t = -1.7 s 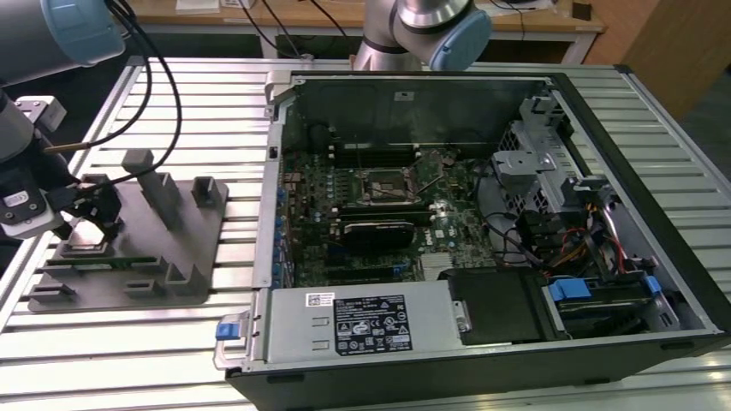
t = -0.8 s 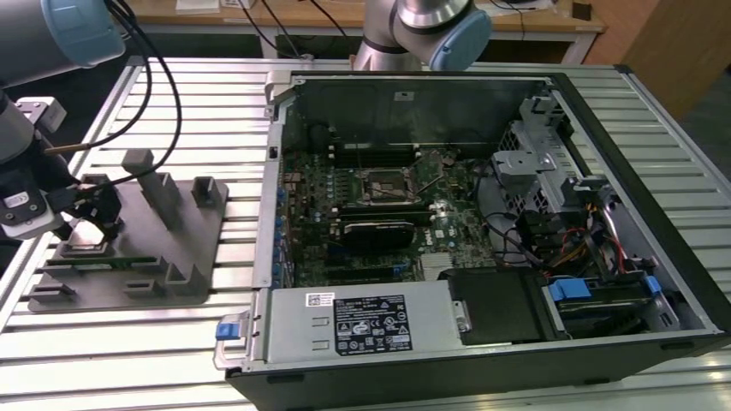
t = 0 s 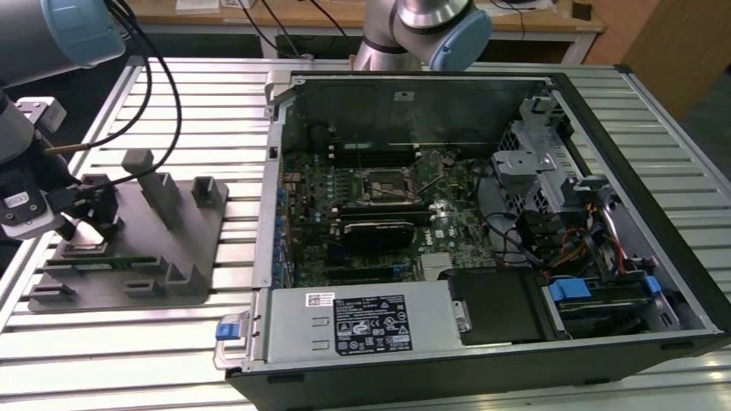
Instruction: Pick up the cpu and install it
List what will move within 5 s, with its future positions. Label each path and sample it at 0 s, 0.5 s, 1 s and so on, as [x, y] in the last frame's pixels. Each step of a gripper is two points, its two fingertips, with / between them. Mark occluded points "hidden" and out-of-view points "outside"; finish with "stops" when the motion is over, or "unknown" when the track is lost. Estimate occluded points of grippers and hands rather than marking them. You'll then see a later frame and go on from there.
silver square CPU: [89, 234] [89, 234] [89, 233] [87, 231] [83, 227] [80, 223] [77, 220] [73, 215] [67, 211] [62, 206] [56, 202]
gripper: [112, 239]/[75, 241] [111, 240]/[78, 241] [111, 239]/[78, 241] [107, 236]/[74, 237] [105, 233]/[71, 234] [102, 230]/[68, 231] [99, 226]/[64, 228] [95, 222]/[60, 224] [91, 217]/[55, 219] [86, 212]/[49, 213] [81, 206]/[43, 207]

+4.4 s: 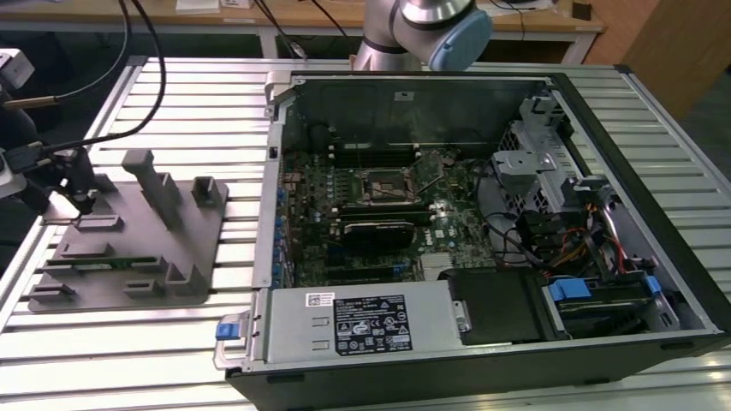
silver square CPU: [63, 207] [57, 202] [52, 197] [47, 192] [42, 187] [36, 182] [29, 176] [22, 169] [17, 163] [11, 158] [5, 151]
gripper: [87, 213]/[50, 214] [82, 207]/[45, 208] [77, 202]/[40, 204] [73, 198]/[35, 199] [69, 193]/[30, 194] [64, 187]/[24, 188] [58, 181]/[18, 182] [53, 175]/[11, 176] [49, 170]/[7, 171] [44, 164]/[1, 166] [38, 158]/outside

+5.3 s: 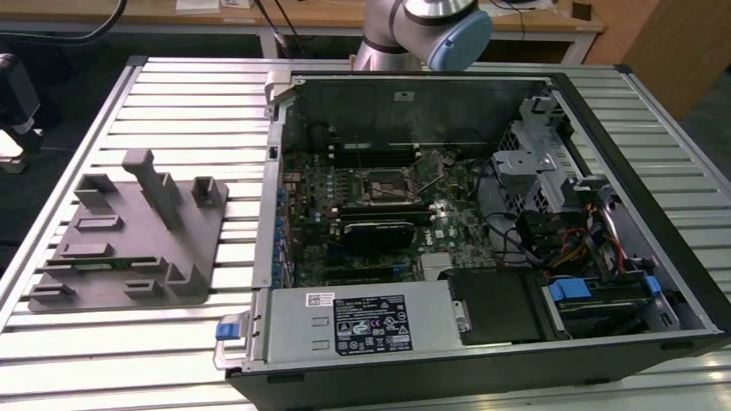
silver square CPU: [1, 146] [0, 140] [0, 136] [0, 135] [2, 133] [5, 131] [8, 129] [18, 129] [26, 129] [35, 129] [46, 129]
gripper: [34, 153]/outside [28, 145]/outside [21, 138]/outside [21, 138]/outside [25, 138]/outside [33, 137]/outside [43, 137]/outside [52, 137]/[6, 139] [62, 137]/[16, 138] [72, 137]/[26, 138] [82, 137]/[37, 138]

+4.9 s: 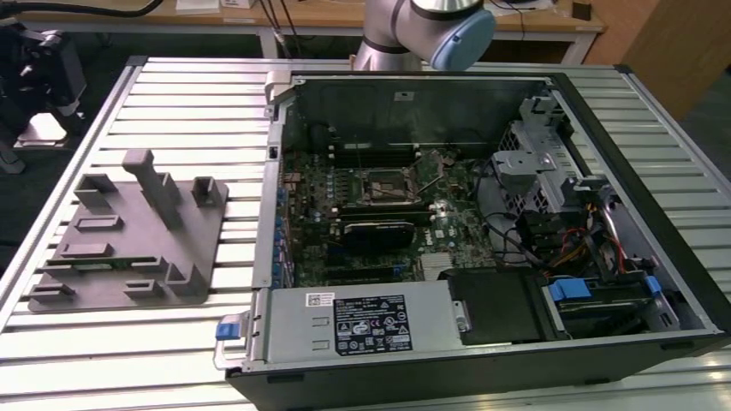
silver square CPU: [43, 129] [56, 129] [67, 129] [78, 129] [87, 129] [97, 128] [106, 128] [116, 128] [127, 127] [137, 127] [149, 127]
gripper: [80, 137]/[34, 138] [90, 137]/[45, 138] [100, 137]/[55, 138] [110, 137]/[65, 138] [119, 136]/[75, 138] [129, 136]/[85, 137] [139, 136]/[94, 137] [149, 136]/[105, 137] [159, 136]/[115, 137] [169, 136]/[125, 137] [179, 136]/[136, 137]

